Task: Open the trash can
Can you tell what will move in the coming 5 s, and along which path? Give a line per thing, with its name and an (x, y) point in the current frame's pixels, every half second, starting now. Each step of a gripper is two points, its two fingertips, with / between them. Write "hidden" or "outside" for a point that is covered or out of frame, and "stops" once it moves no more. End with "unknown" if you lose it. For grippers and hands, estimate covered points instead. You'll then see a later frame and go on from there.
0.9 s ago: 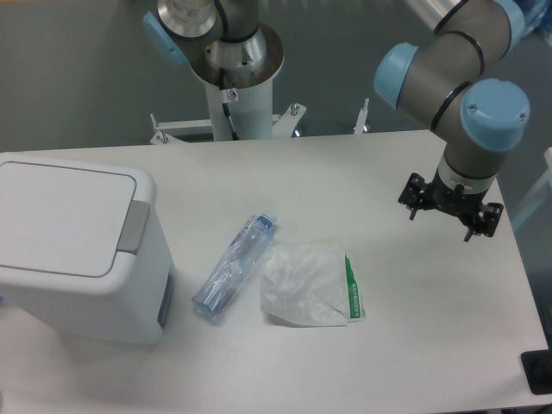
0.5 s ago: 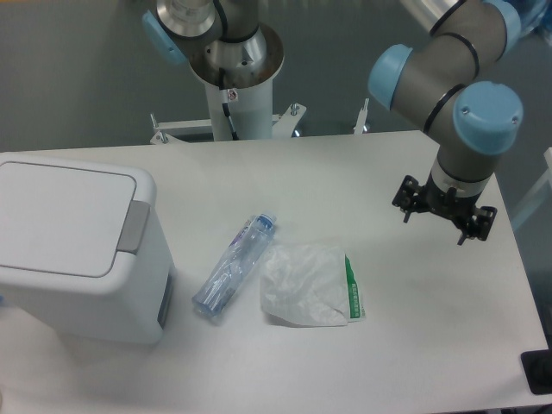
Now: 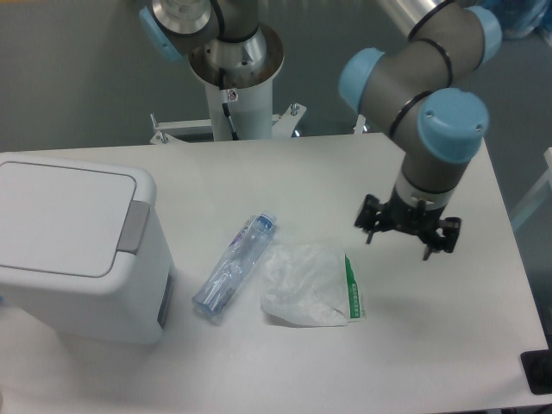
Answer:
white trash can lid: (62, 219) (62, 219) (62, 219) (62, 219) (62, 219) (62, 219) (62, 219) (62, 219) (43, 203) (4, 172) (6, 180)
gripper: (424, 260)/(371, 246) (383, 282)/(328, 281) (360, 293)/(302, 291) (272, 284)/(208, 273) (228, 251)/(162, 235) (196, 252)/(132, 236) (197, 254)/(133, 239) (200, 255)/(138, 240) (198, 258)/(136, 243) stops

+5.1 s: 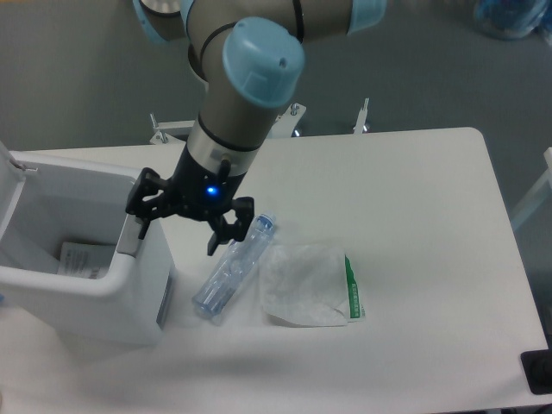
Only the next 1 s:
gripper: (204, 260)/(140, 245) (299, 265)/(234, 255) (412, 272)/(350, 268)

